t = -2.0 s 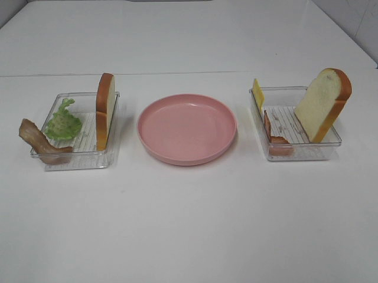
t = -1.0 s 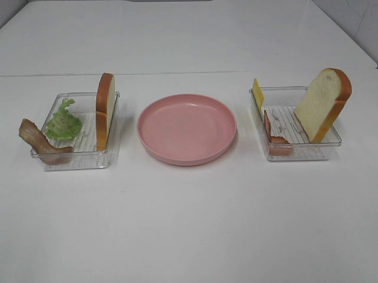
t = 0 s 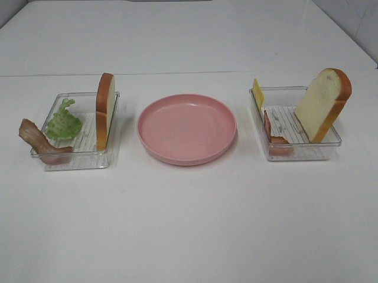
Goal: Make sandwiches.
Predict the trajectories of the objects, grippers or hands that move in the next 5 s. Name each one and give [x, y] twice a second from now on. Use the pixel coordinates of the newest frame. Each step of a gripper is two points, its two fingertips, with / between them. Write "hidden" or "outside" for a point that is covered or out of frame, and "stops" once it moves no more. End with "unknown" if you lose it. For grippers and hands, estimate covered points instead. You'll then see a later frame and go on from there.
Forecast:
white bread slice: [105, 111] [105, 111] [105, 111] [105, 111] [105, 111] [105, 111] [105, 110] [105, 96] [122, 68] [158, 59] [186, 99]
left gripper: outside outside outside [2, 54]/[59, 55] [37, 72]/[89, 75] [72, 90]/[119, 95] [94, 95]/[126, 100] [97, 77]/[117, 81] [112, 45]/[128, 49] [139, 39]/[158, 41] [165, 84]/[184, 82]

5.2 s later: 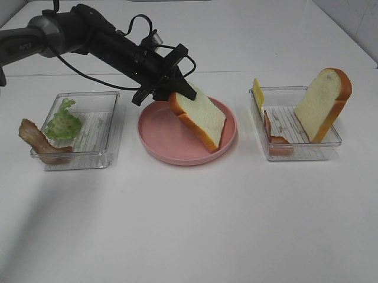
white bread slice: [198, 116] [191, 116] [184, 116] [184, 127] stops
left gripper: [176, 103]/[194, 98] [169, 98]/[193, 94] [162, 93]/[191, 90] [164, 82]/[199, 83] [140, 52]/[177, 57] [79, 29]/[120, 32] [30, 67]/[74, 73] [38, 83]/[74, 88] [46, 98]/[73, 103] [54, 113]/[73, 118] [53, 112]/[69, 117]

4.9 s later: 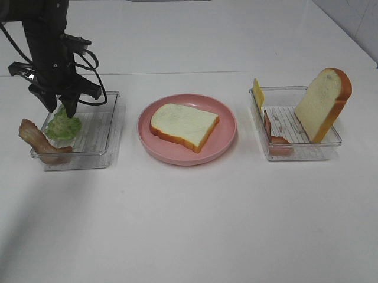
green lettuce leaf: [63, 123] [63, 122] [64, 119] [103, 80] [136, 65] [163, 88] [190, 110] [192, 118] [184, 119] stops
left gripper: [51, 112]/[70, 117] [57, 111]/[66, 115] [57, 107]/[63, 110] [94, 69]/[99, 70] [126, 55]/[131, 55] [151, 77]/[157, 78] [177, 100]/[182, 100] [176, 108]/[182, 108] [160, 100]/[175, 101] [120, 78]/[154, 81] [65, 76]/[104, 87]

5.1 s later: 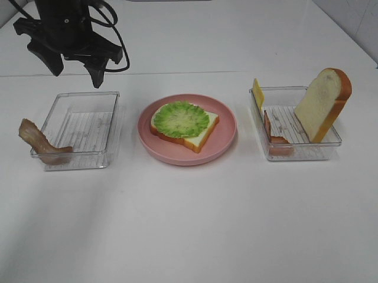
brown bacon strip: [44, 144] [44, 144] [44, 144] [44, 144] [44, 144] [48, 133] [91, 90] [156, 71] [180, 80] [181, 98] [183, 115]
left gripper: [57, 76]/[97, 88] [27, 99]/[70, 101] [0, 133]/[31, 135] [5, 135]/[44, 132] [20, 134]/[35, 136] [29, 118]/[36, 122] [77, 77]/[84, 77] [144, 60]/[151, 58] [164, 72]/[176, 67] [160, 92]/[180, 85] [155, 113]/[184, 102]

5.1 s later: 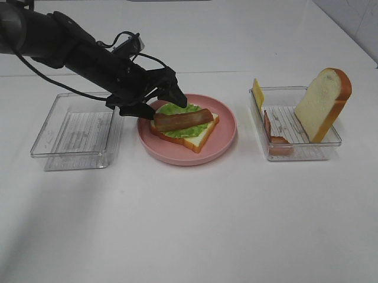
left gripper: [154, 119]/[185, 107] [109, 91]/[150, 90] [44, 73]/[95, 78] [0, 61]/[57, 71] outside outside outside outside outside outside outside
right gripper: outside outside outside outside outside outside outside outside [354, 180]/[377, 192] [318, 106]/[356, 114] [280, 108]/[315, 109]

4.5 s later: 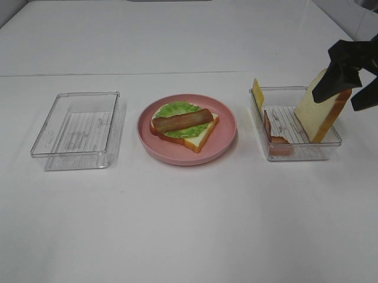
reddish bacon strip: [275, 137] [275, 137] [275, 137] [276, 136] [264, 128] [217, 99] [177, 81] [164, 88] [169, 95] [184, 106] [194, 115]
right gripper: [315, 101]/[354, 109] [278, 108]/[312, 109] [260, 120]/[287, 120] [263, 125]/[277, 124] [258, 114]/[262, 113] [216, 80]/[220, 82] [180, 59]/[183, 62] [164, 67]/[168, 70] [177, 85]/[180, 88] [196, 98]/[200, 101] [193, 97]/[218, 109]

